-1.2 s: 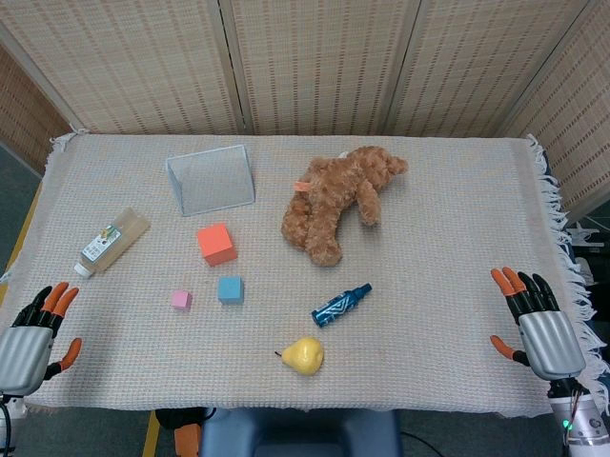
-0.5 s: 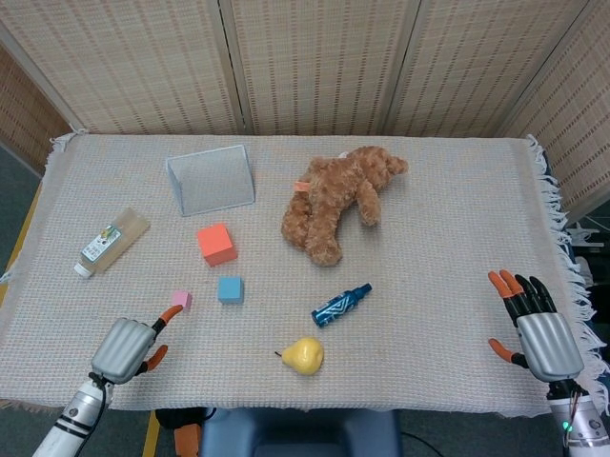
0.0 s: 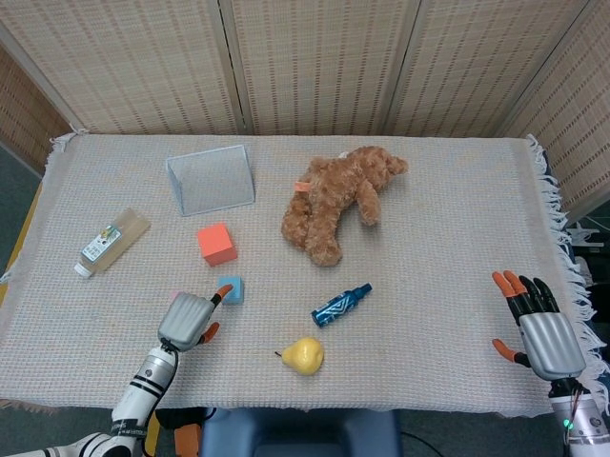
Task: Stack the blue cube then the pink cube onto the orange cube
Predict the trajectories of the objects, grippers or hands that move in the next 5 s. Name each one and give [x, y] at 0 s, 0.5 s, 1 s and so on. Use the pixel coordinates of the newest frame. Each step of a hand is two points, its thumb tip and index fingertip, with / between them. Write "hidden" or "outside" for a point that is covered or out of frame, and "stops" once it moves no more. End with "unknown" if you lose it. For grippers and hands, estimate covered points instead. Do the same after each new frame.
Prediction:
blue cube: [231, 290] [231, 290] [230, 286] [222, 264] [213, 240] [210, 235] stops
left robot hand: [217, 325]/[231, 286] [222, 306]/[233, 270] [220, 299]/[226, 271] [214, 278]/[216, 249] [206, 255]/[205, 225] [203, 249]/[203, 220] [202, 250]/[203, 222] [203, 250]/[205, 220] [204, 252]/[207, 214] [180, 291]/[186, 253] [163, 315]/[170, 280]

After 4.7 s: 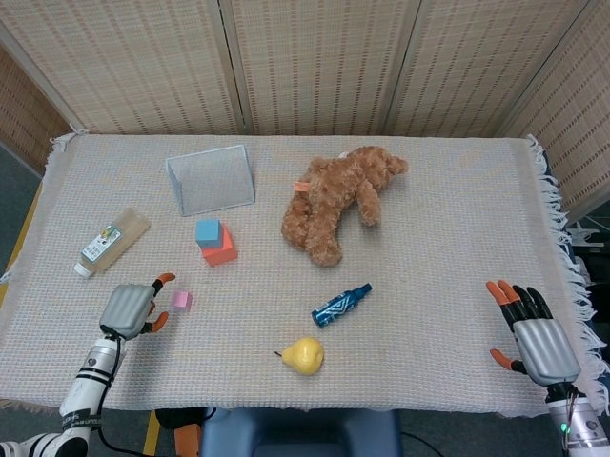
pink cube: [181, 300] [181, 300] [182, 302] [180, 298] [184, 276] [202, 245] [210, 229] stops
left robot hand: [166, 313]/[173, 276] [161, 317]/[168, 283] [175, 314]/[179, 289] [178, 307]/[181, 287] [182, 285]/[184, 265] [200, 255]/[201, 234] [208, 239]/[208, 218] [207, 238]/[207, 217] [206, 237]/[205, 216] [205, 238]/[206, 207] [185, 264]/[187, 222]
right robot hand: [492, 351]/[488, 283] [493, 352]/[488, 284] [493, 354]/[487, 287] [493, 356]/[487, 288] [491, 354]/[485, 286] [491, 346]/[488, 278] [498, 341]/[500, 273] stops

